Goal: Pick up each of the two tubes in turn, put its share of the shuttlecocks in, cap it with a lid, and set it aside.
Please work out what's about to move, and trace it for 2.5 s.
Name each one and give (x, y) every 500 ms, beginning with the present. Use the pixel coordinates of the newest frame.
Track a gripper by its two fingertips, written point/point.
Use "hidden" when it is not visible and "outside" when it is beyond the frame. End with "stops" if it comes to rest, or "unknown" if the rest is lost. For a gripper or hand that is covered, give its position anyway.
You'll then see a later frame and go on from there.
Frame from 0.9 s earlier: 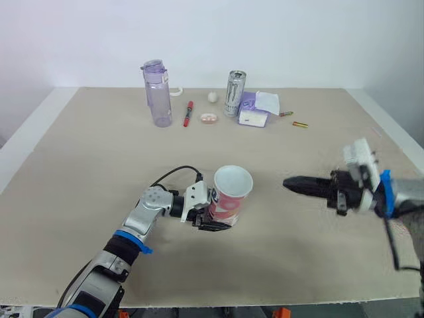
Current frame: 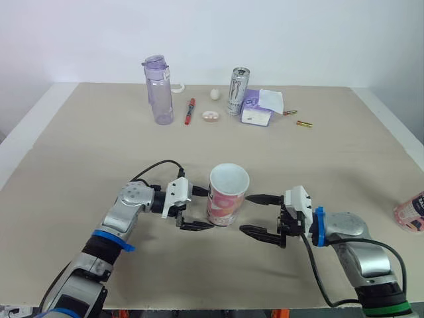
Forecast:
pink tube with white lid: (227, 195) (224, 195) (222, 194) (233, 192) (295, 184) (358, 175)
left gripper: (215, 226)/(213, 193) (205, 227)/(204, 195) (199, 228)/(197, 196) (202, 225)/(199, 193) (207, 222)/(203, 190) (211, 219)/(207, 187)
right gripper: (239, 228)/(245, 197) (217, 227)/(224, 197) (205, 221)/(211, 194) (213, 216)/(220, 193) (266, 202)/(281, 186) (320, 188)/(341, 180)

